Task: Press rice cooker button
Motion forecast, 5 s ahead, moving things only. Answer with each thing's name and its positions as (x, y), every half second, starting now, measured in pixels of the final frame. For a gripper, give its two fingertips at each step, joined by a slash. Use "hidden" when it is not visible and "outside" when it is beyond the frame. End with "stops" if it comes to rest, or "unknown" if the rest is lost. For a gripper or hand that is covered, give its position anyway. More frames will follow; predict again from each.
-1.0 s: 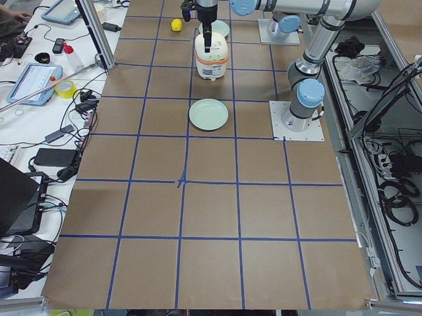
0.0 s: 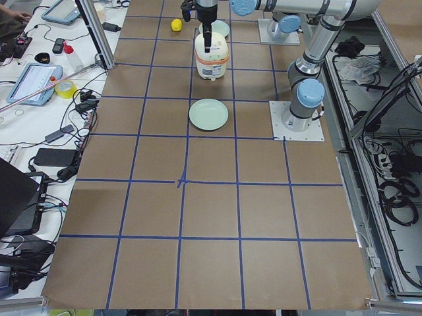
right gripper: (206, 18)/(206, 13) (206, 19)/(206, 15) (206, 22)/(206, 19) (206, 25)/(206, 23) (206, 27)/(206, 26) (206, 30)/(206, 29) (207, 33)/(207, 31) (207, 35)/(207, 33) (207, 36)/(207, 35) stops

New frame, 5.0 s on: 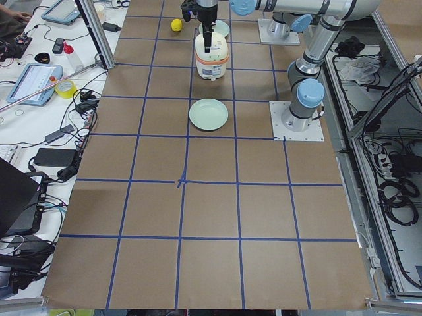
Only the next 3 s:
right gripper: (208, 39)/(208, 38) (208, 37)/(208, 36) (208, 36)/(208, 35) (207, 30)/(207, 29) (206, 23)/(206, 21) (206, 18)/(206, 17) (206, 16)/(206, 15)

